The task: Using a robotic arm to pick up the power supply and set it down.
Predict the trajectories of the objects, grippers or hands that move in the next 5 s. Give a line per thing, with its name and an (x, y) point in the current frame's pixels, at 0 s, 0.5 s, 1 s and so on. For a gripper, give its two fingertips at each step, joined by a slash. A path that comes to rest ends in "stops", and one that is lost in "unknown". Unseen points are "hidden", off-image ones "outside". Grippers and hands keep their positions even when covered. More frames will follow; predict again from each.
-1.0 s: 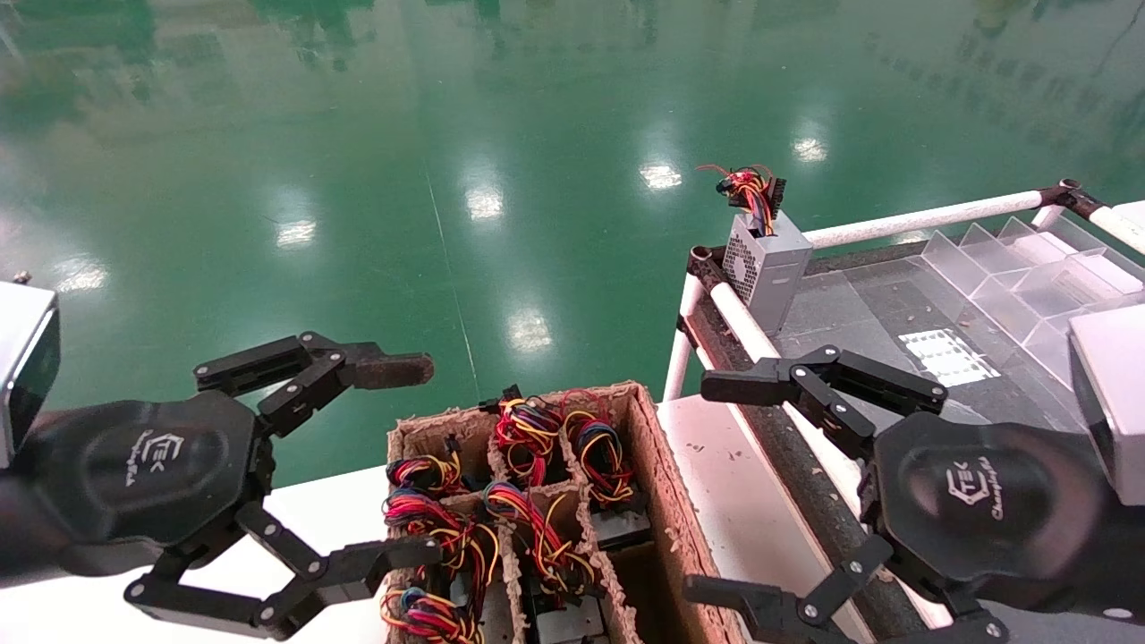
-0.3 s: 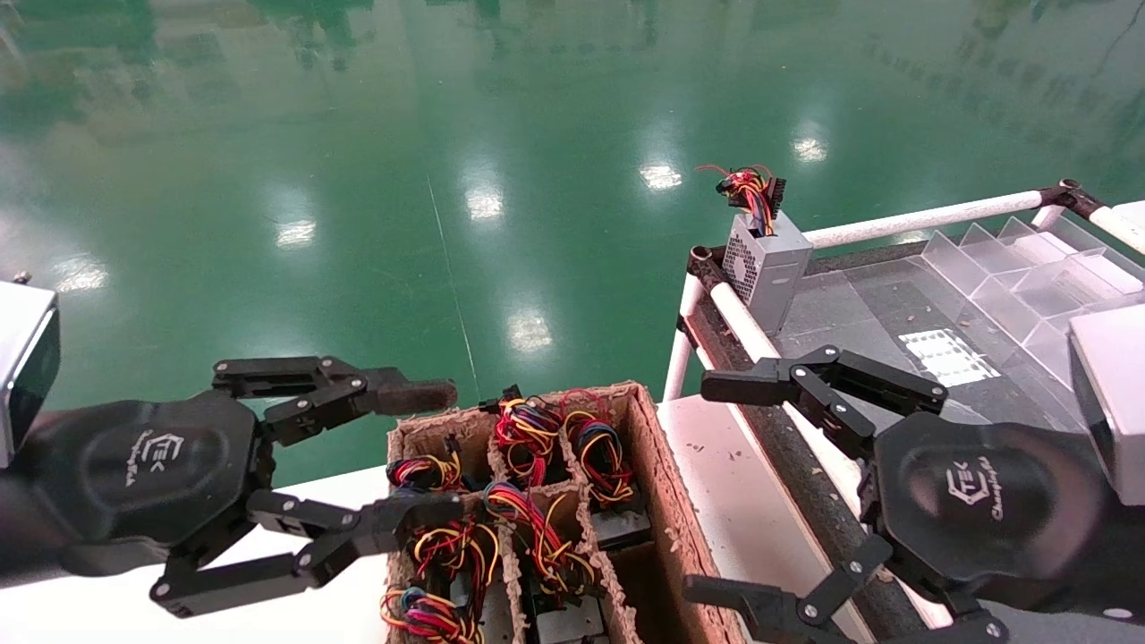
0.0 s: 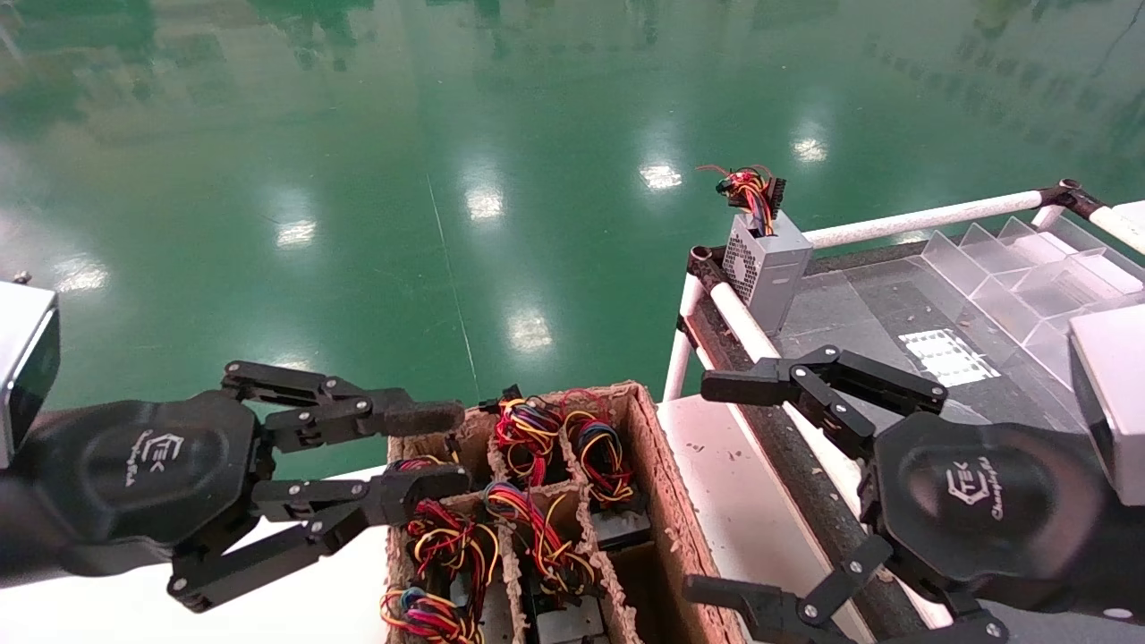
gray power supply with colored cables: (608, 501) (608, 501) (608, 501) (608, 501) (608, 501) (608, 501) (608, 501) (608, 501) (608, 497) (607, 493) (614, 453)
robot's left gripper: (259, 487)/(271, 407) (272, 456)/(275, 433) (272, 455)/(275, 433) (260, 487)/(271, 407) (230, 531)/(255, 379) (210, 551)/(245, 368) stops
robot's right gripper: (626, 529)/(650, 372) (626, 529)/(650, 372) (626, 519)/(652, 371) (621, 476)/(653, 360) (605, 433)/(628, 339) (587, 434)/(586, 348) (576, 418)/(565, 342) (563, 409)/(551, 353) (551, 399)/(544, 374) (547, 369)/(544, 355) (565, 287)/(565, 280)

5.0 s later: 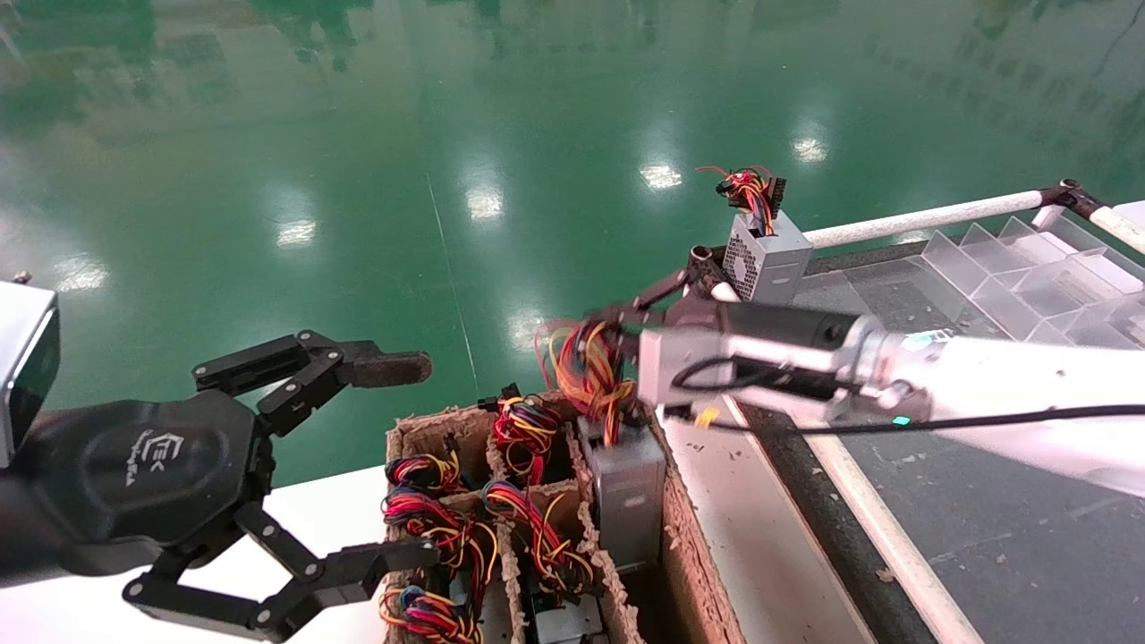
gray power supply with colored cables: (614, 453) (633, 317) (667, 106) (851, 86) (925, 151) (851, 220) (814, 233) stops
robot's right gripper: (565, 287)/(565, 280) (613, 132)/(615, 124) outside outside outside (877, 96)/(881, 91) (809, 124)/(812, 119) (808, 146)/(814, 135) (816, 168)/(836, 135) (830, 148)/(880, 93) (868, 69)/(947, 8)

